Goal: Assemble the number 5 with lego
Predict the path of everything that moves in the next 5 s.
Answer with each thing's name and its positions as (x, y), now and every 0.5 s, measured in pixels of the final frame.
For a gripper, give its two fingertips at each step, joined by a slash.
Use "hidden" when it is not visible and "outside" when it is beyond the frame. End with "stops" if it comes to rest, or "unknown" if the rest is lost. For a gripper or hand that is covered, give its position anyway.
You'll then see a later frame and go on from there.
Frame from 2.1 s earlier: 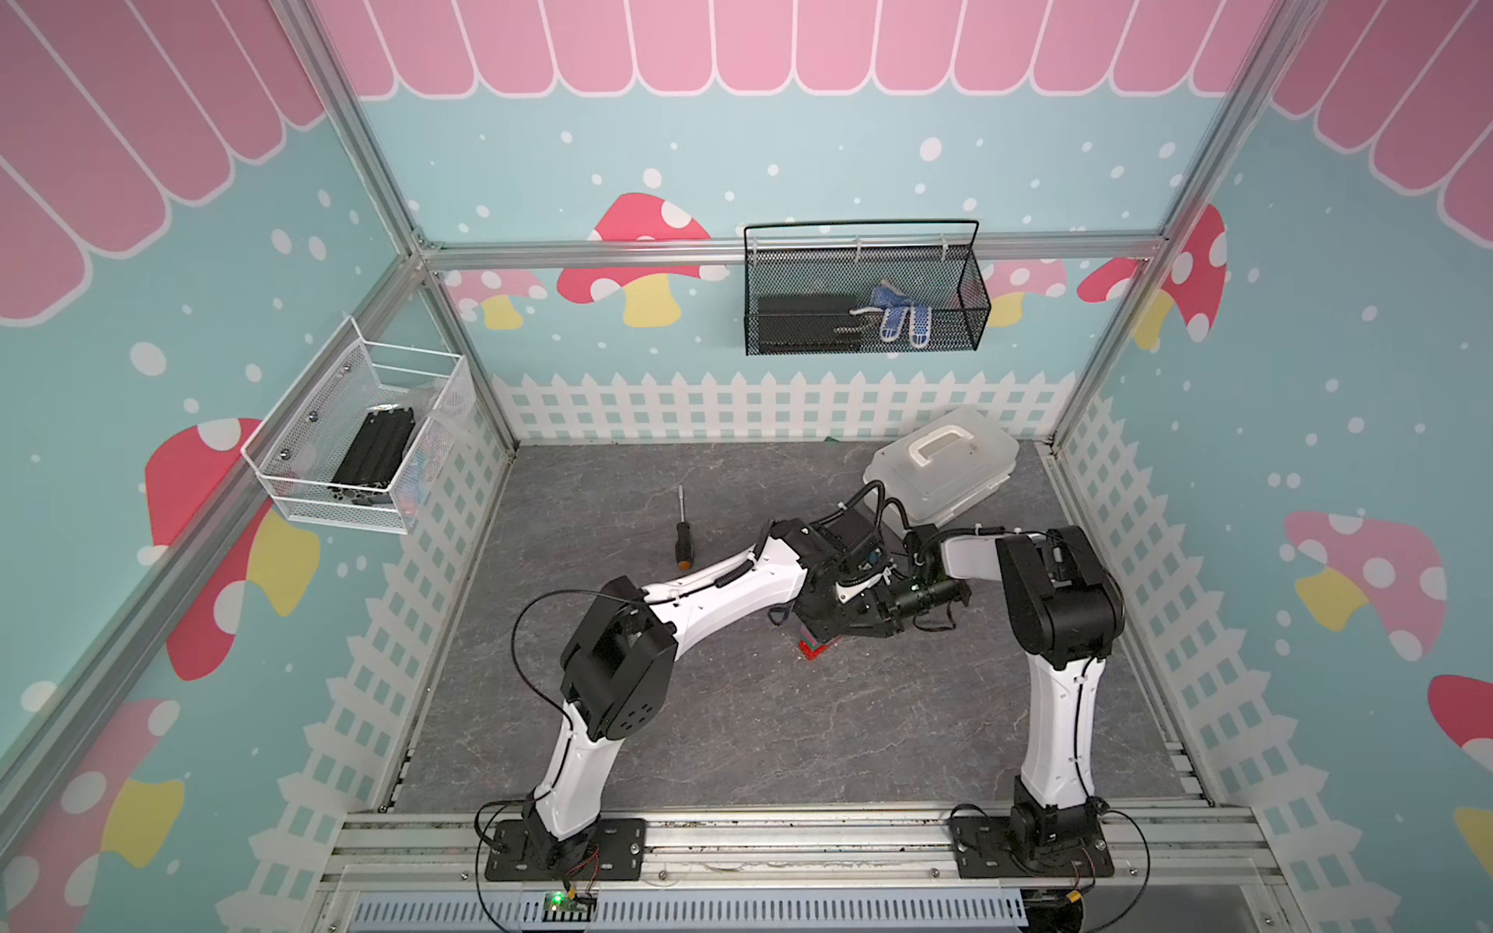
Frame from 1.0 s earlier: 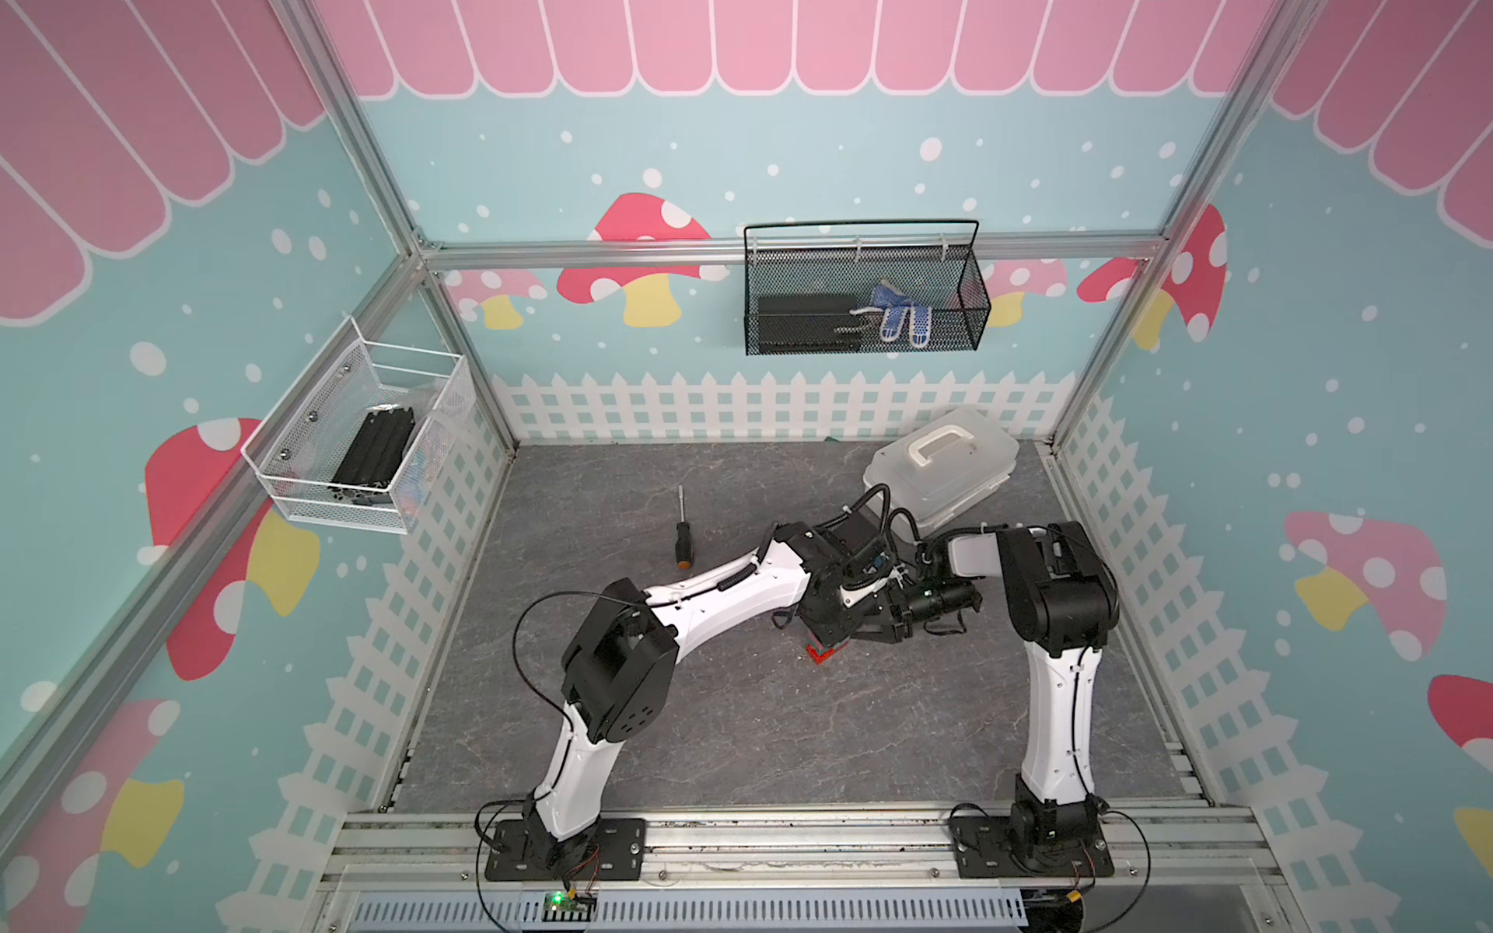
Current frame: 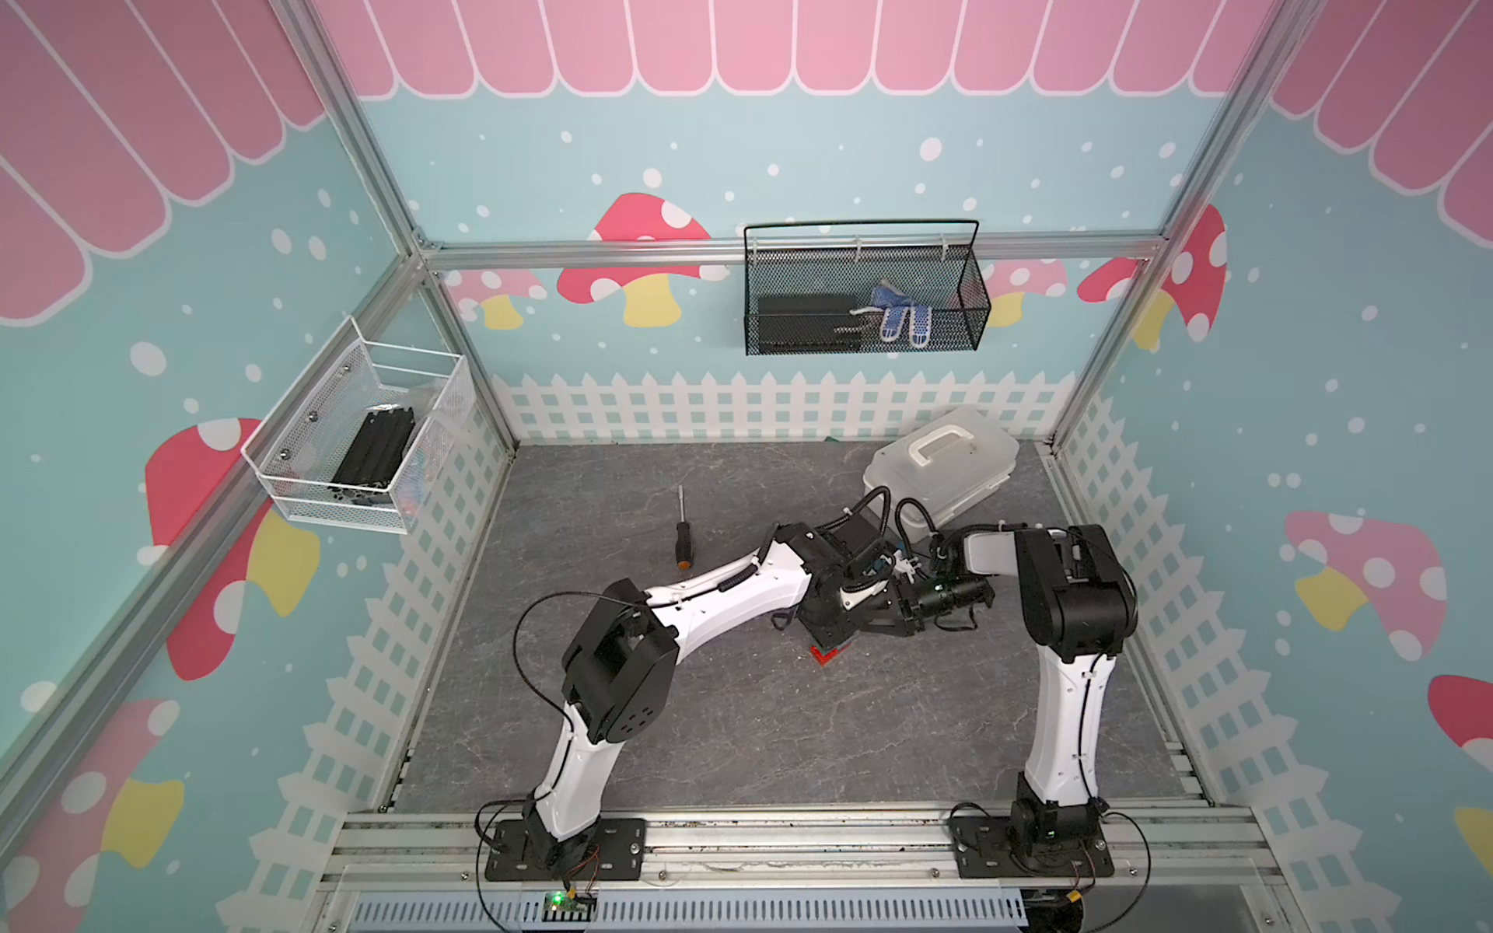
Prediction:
multicolored lego assembly: (831, 632) (831, 632) (831, 632) (792, 638) (752, 640) (715, 641) (702, 639) stops
left gripper: (826, 644)/(854, 625) (831, 641)/(861, 623) (802, 611)/(833, 585) (728, 641)/(746, 608) (706, 676)/(715, 639) (690, 708)/(694, 667) (690, 715)/(696, 668) (681, 712)/(684, 661) (670, 702)/(672, 654) (660, 699)/(664, 645) (658, 697)/(660, 642)
right gripper: (861, 630)/(856, 620) (877, 616)/(873, 604) (865, 634)/(858, 625) (822, 651)/(817, 641) (781, 657)/(775, 648) (744, 660)/(737, 650) (735, 663)/(728, 652) (739, 678)/(732, 666) (712, 710)/(704, 698) (706, 692)/(697, 675) (710, 664)/(703, 647)

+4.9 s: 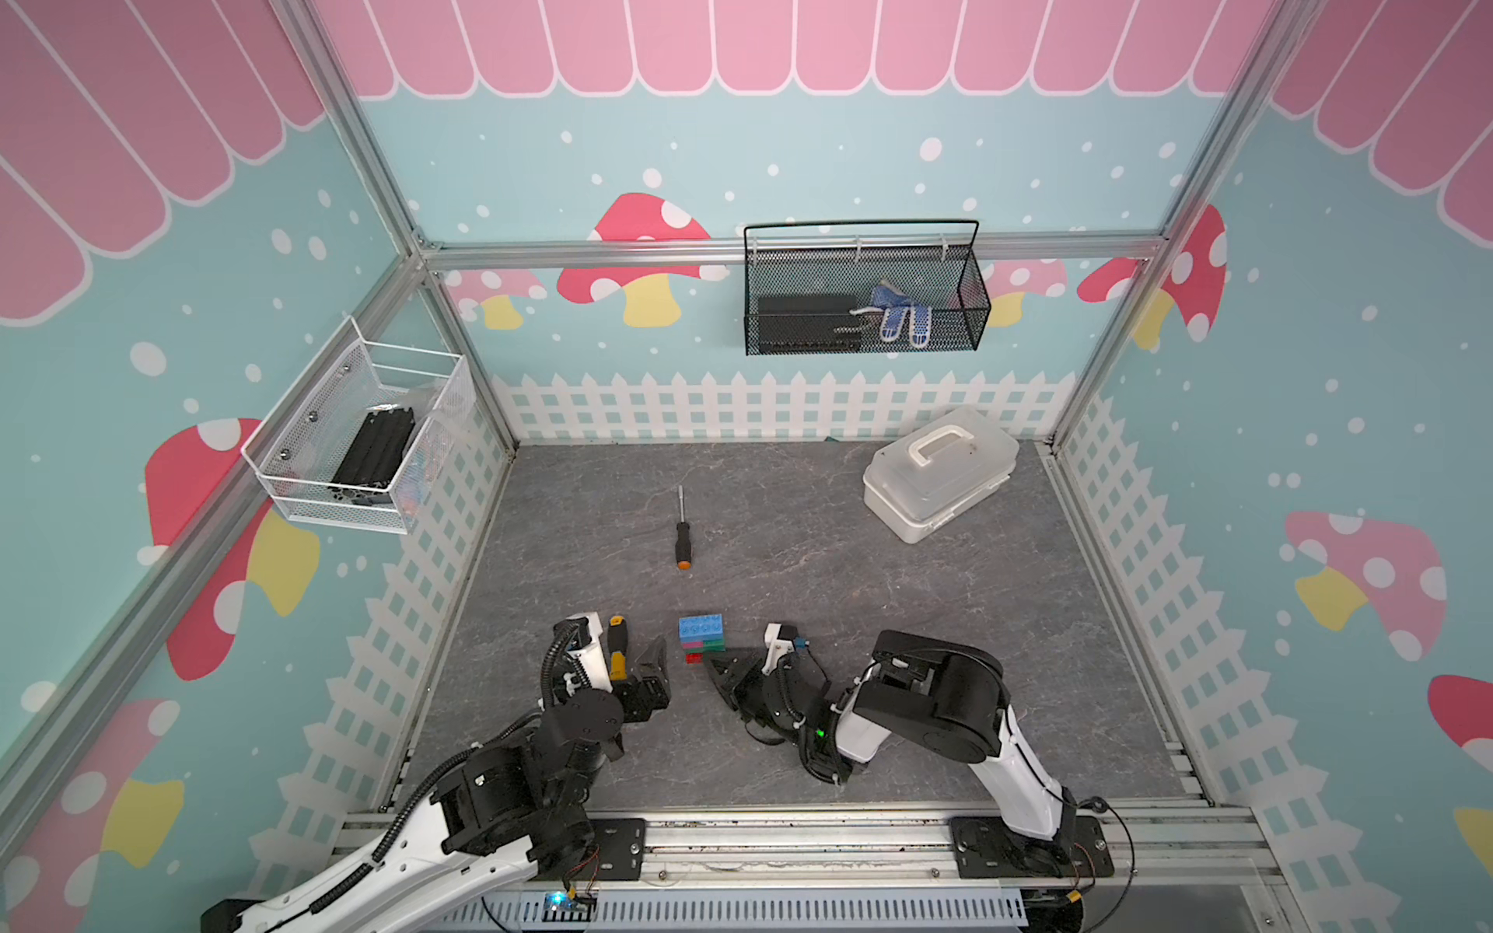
multicolored lego assembly: (700, 637) (698, 606) (698, 599) stops
left gripper: (658, 697)/(660, 641) (660, 697)/(660, 643) (677, 703)/(675, 651) (700, 703)/(699, 651) (699, 674)/(710, 640) (688, 641)/(719, 625) (686, 626)/(726, 617) (683, 620)/(725, 613) (680, 617)/(722, 610) stops
right gripper: (712, 669)/(705, 653) (706, 640)/(699, 624) (740, 655)/(733, 639) (795, 621)/(800, 599) (832, 599)/(845, 575) (851, 590)/(868, 562) stops

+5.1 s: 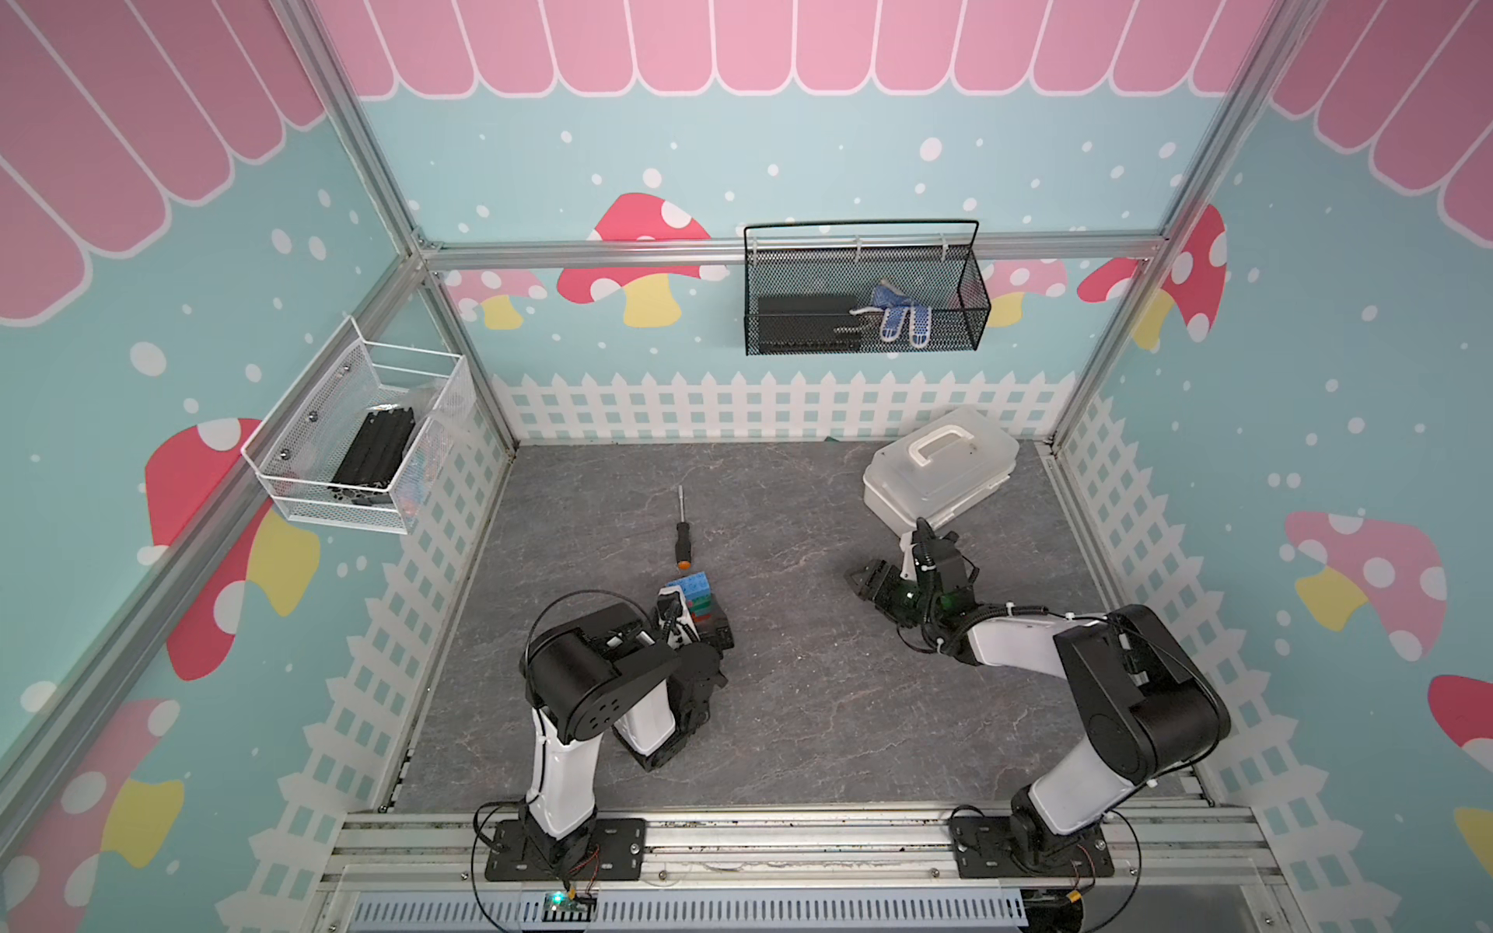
multicolored lego assembly: (691, 595) (689, 596) (685, 597) (685, 595) (695, 584) (718, 575) (730, 606) (738, 645) (744, 655) stops
left gripper: (674, 611)/(716, 604) (672, 611)/(714, 604) (669, 611)/(709, 604) (669, 608)/(708, 602) (679, 595)/(718, 591) (702, 587)/(737, 586) (722, 619)/(748, 604) (742, 661)/(755, 627) (752, 665)/(763, 629) stops
right gripper: (858, 592)/(877, 564) (858, 592)/(877, 564) (858, 592)/(877, 564) (858, 592)/(877, 564) (860, 591)/(878, 563) (865, 586)/(881, 558) (877, 599)/(891, 570) (891, 616)/(903, 586) (896, 624)/(908, 593) stops

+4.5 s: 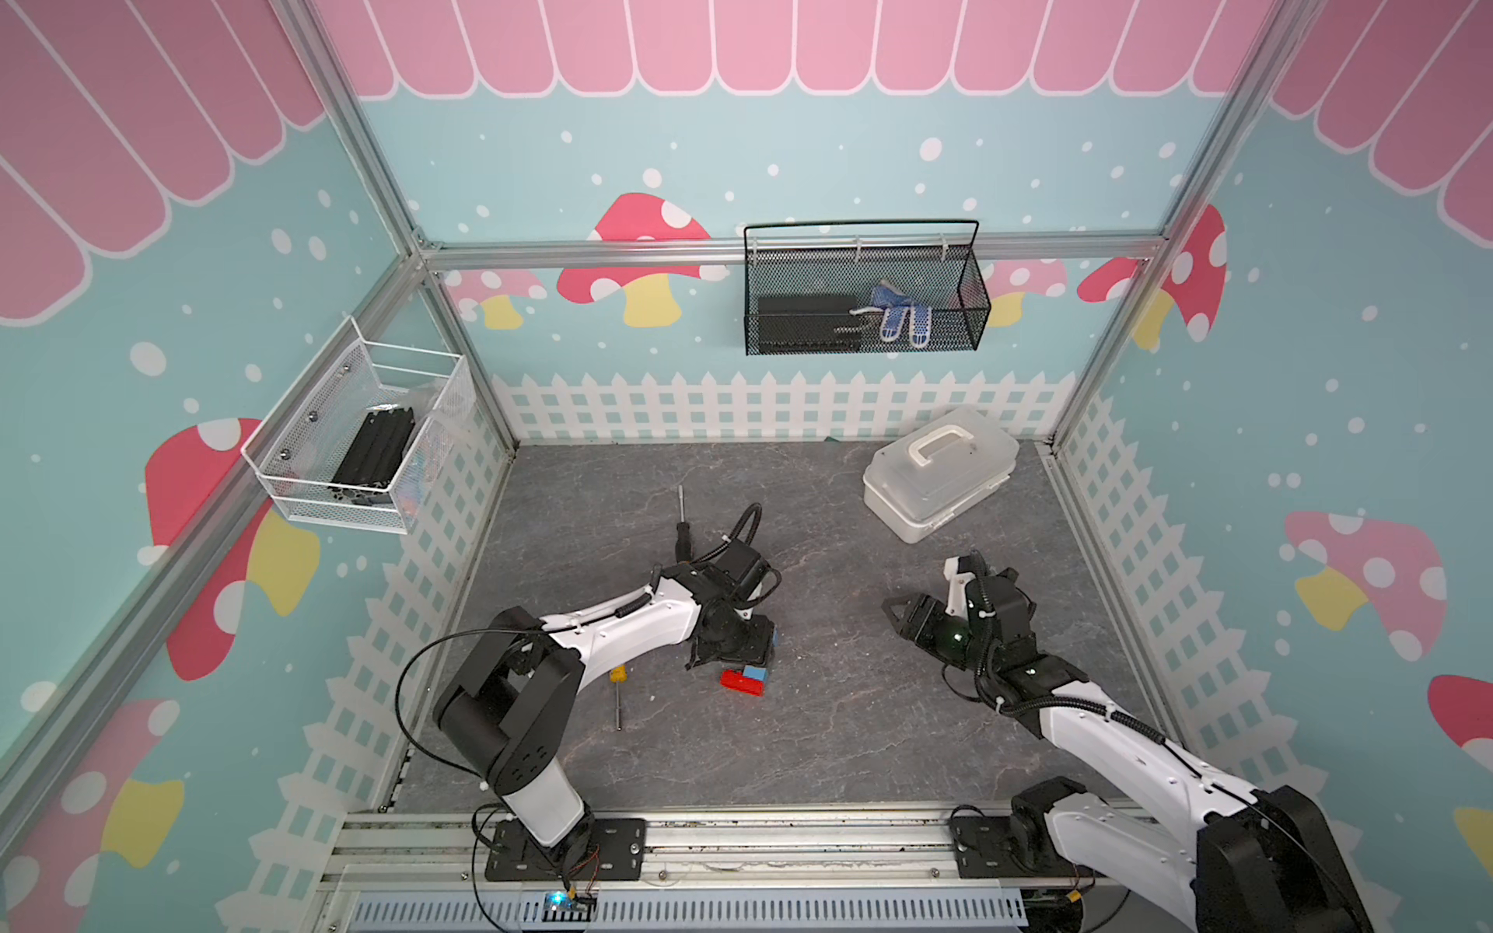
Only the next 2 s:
left gripper: (761, 662)/(770, 627) (762, 663)/(772, 629) (763, 665)/(774, 630) (747, 639)/(757, 602) (727, 606)/(735, 567)

